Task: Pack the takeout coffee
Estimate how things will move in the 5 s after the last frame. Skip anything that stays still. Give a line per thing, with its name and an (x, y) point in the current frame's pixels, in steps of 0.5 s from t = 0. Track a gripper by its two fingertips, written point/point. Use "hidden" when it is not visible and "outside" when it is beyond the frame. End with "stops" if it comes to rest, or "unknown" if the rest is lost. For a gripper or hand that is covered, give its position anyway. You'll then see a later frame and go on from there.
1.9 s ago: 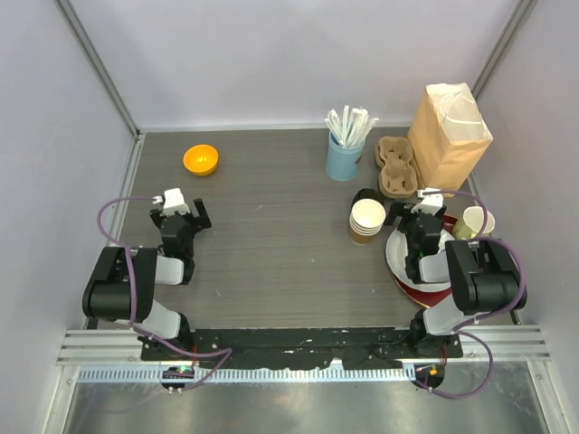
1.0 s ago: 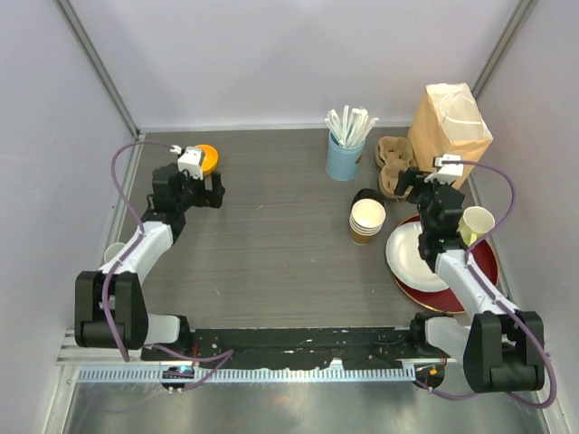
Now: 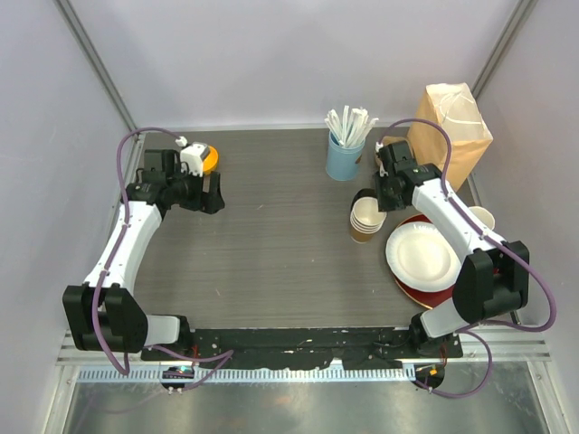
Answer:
brown paper cup: (367, 217) (368, 215) (366, 213) (361, 203) (350, 194) (310, 177) (276, 219) (258, 224) stops
brown paper cup: (366, 220) (368, 217) (367, 216) (359, 215) (352, 216) stops
stack of brown paper cups: (365, 223) (367, 222) (367, 221) (358, 219) (351, 221) stops
robot's right gripper: (383, 210)/(388, 209) (381, 204)/(384, 203) (382, 205)/(383, 205) (376, 199)/(376, 199) (376, 183)/(376, 183) (314, 167)/(315, 167) (289, 206)/(289, 206) (269, 212)/(269, 211) (277, 200)/(291, 193) (370, 201)/(379, 200) (366, 205)/(371, 205)

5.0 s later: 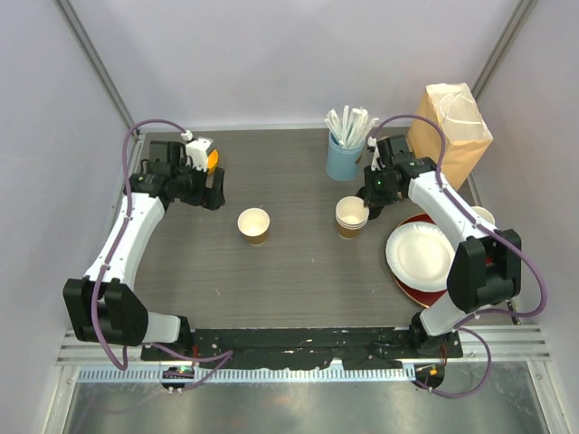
brown paper cup: (352, 216) (350, 213) (345, 213) (340, 214) (342, 221) (337, 218) (336, 217) (335, 222) (337, 226) (332, 227) (332, 227)
stack of brown paper cups: (351, 221) (349, 218) (345, 218) (340, 220) (343, 225) (337, 222) (334, 222) (333, 227) (336, 230) (332, 231) (331, 232)
robot's left gripper: (199, 194)/(224, 201) (199, 194)/(225, 201) (199, 194)/(225, 201) (200, 194)/(226, 201) (201, 194)/(226, 202) (202, 194)/(227, 201) (282, 202)/(288, 218) (326, 227)/(319, 245) (327, 235)/(322, 246) (330, 234)/(326, 243) (328, 237)/(327, 240)
robot's right gripper: (365, 205)/(371, 205) (366, 205)/(366, 205) (362, 201)/(362, 201) (357, 206)/(357, 206) (367, 213)/(367, 213) (354, 204)/(354, 204) (351, 207)/(352, 207) (351, 212)/(351, 212) (350, 217)/(350, 217) stops

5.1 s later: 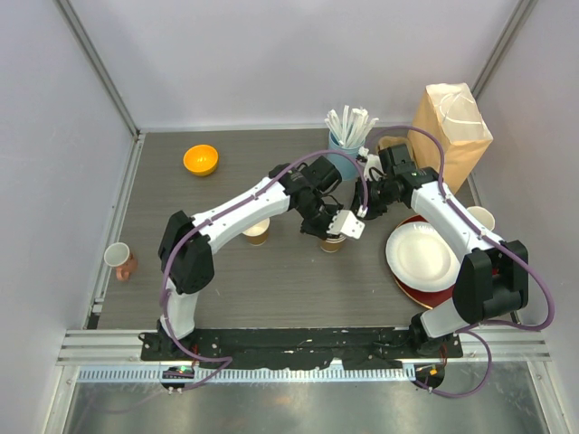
brown paper cup: (332, 227) (332, 226) (334, 221) (336, 217) (336, 218) (336, 218) (335, 216) hidden hidden hidden (291, 227)
stack of brown paper cups: (331, 232) (332, 231) (334, 227) (336, 224) (336, 224) (336, 226) (335, 224) (336, 222) stops
robot's left gripper: (329, 236)/(326, 241) (329, 236)/(329, 237) (335, 226)/(335, 227) (338, 226)/(339, 227) (338, 226)/(338, 226) (339, 227)/(339, 227) (339, 228)/(339, 228) (346, 213)/(346, 213) (325, 199)/(325, 200) (297, 233)/(297, 233) (296, 234)/(296, 234)
robot's right gripper: (349, 218)/(349, 218) (344, 218)/(354, 218) (352, 217)/(366, 220) (348, 217)/(355, 222) (347, 218)/(354, 223) (349, 225)/(353, 228) (347, 224)/(351, 227) (351, 225)/(355, 228) (358, 212)/(363, 215) (361, 209)/(367, 211) (362, 208)/(368, 210)

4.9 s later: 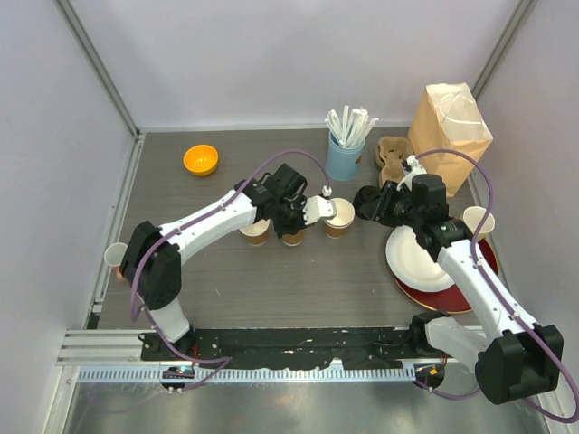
black plastic cup lid: (370, 199) (370, 199) (370, 199) (369, 199) (369, 200) (368, 200) (368, 199) (368, 197) (367, 181) (302, 197) (256, 214)
robot's left gripper: (296, 233)/(296, 233) (292, 231)/(293, 252) (266, 172)/(283, 201) (242, 184)/(262, 207) (243, 187)/(262, 209) (244, 187)/(263, 210) (247, 188)/(265, 211) (248, 189)/(265, 211) (243, 188)/(262, 209) (209, 183)/(233, 192) (188, 193)/(213, 196)
robot's right gripper: (362, 208)/(368, 210) (360, 205)/(373, 208) (368, 181)/(378, 181) (378, 191)/(391, 183) (370, 211)/(376, 200) (368, 209)/(372, 201) (367, 206)/(370, 200) (368, 203)/(368, 203) (370, 186)/(370, 186) (291, 185)/(291, 185) (253, 220)/(253, 220)

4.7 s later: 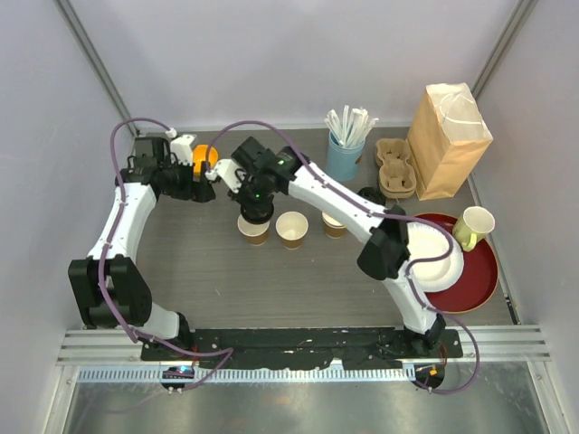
black plastic cup lid: (257, 211) (255, 217) (254, 222) (253, 223) (251, 224) (252, 223) (254, 221) stops
robot's left gripper: (191, 191)/(215, 195) (188, 192)/(213, 196) (189, 193)/(214, 196) (189, 193)/(214, 196) (190, 193)/(214, 196) (194, 193)/(217, 196) (203, 200)/(224, 199) (208, 200)/(228, 199) (209, 200)/(229, 200) (218, 207)/(236, 207) (227, 225)/(237, 223)
robot's right gripper: (253, 214)/(253, 213) (250, 221)/(250, 221) (248, 228)/(248, 227) (247, 229)/(247, 229) (246, 232)/(246, 232) (246, 239)/(251, 227) (247, 240)/(254, 224) (250, 238)/(257, 222) (250, 238)/(259, 219) (230, 222)/(236, 203) (274, 201)/(284, 195)

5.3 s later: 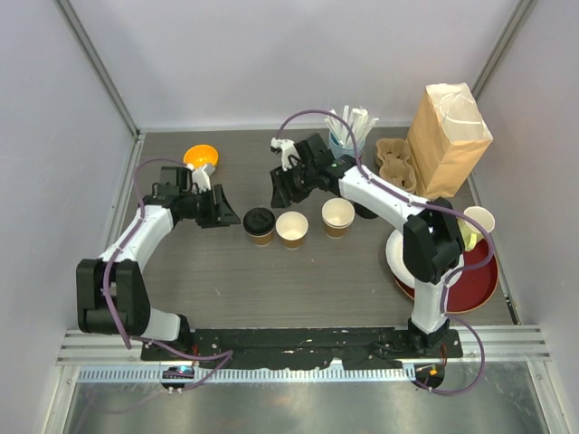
robot's left gripper: (229, 223)/(239, 220) (227, 211)/(244, 209) (231, 208)/(247, 205) (233, 207)/(247, 203) (239, 210)/(252, 207) (239, 211)/(251, 208) (238, 212)/(251, 210) (238, 212)/(250, 210) (240, 213)/(253, 212) stops
robot's right gripper: (272, 207)/(281, 201) (265, 229)/(268, 210) (273, 263)/(270, 246) (267, 243)/(265, 232) (270, 240)/(268, 233) (272, 244)/(270, 238) (257, 227)/(257, 211) (264, 238)/(262, 225) (265, 236)/(263, 222) (266, 230)/(265, 216) (267, 230)/(265, 218)

